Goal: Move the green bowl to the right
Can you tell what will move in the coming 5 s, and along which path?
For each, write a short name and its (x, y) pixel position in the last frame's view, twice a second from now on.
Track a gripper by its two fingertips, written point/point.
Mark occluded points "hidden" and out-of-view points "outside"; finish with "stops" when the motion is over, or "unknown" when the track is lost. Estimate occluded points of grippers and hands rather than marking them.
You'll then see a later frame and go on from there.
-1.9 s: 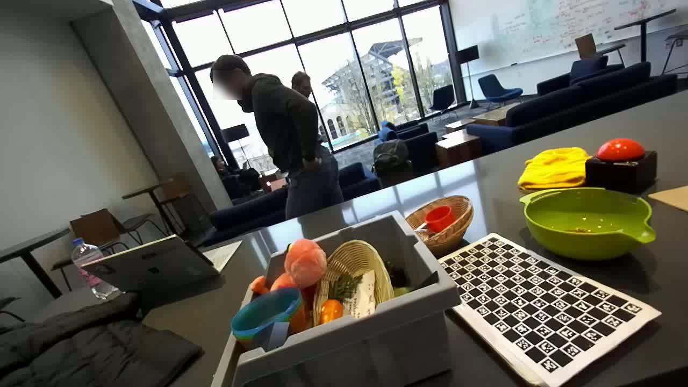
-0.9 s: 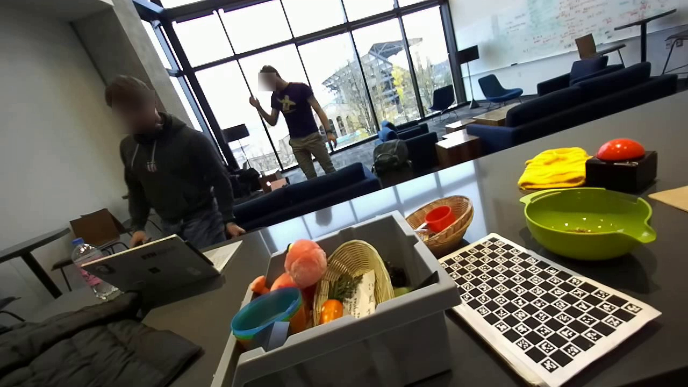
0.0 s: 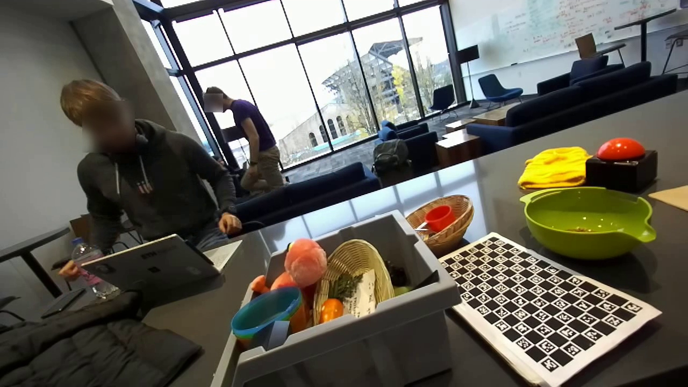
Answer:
black robot gripper: outside outside outside (635, 197)/(651, 185) (604, 191)/(625, 181) (606, 192)/(629, 182) (609, 192)/(634, 184) (611, 192)/(639, 185) (611, 192)/(641, 186) (612, 195)/(645, 188) (608, 202)/(643, 196)

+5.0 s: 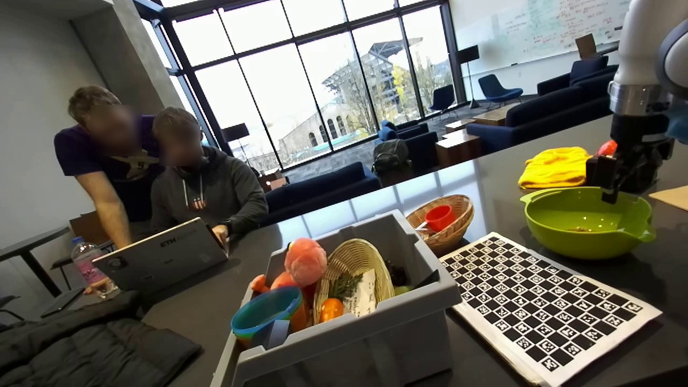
green bowl: (588, 223) (588, 223) (588, 223) (588, 223) (587, 221) (586, 219) (590, 212) (601, 204) (631, 199) (658, 197) (679, 197)
black robot gripper: (608, 202)/(643, 196) (607, 211)/(642, 203) (609, 215)/(641, 207) (618, 212)/(626, 209) (616, 209)/(622, 208) (613, 206)/(620, 205) (619, 198)/(626, 197) (634, 192)/(640, 191) (671, 187)/(674, 186) outside outside

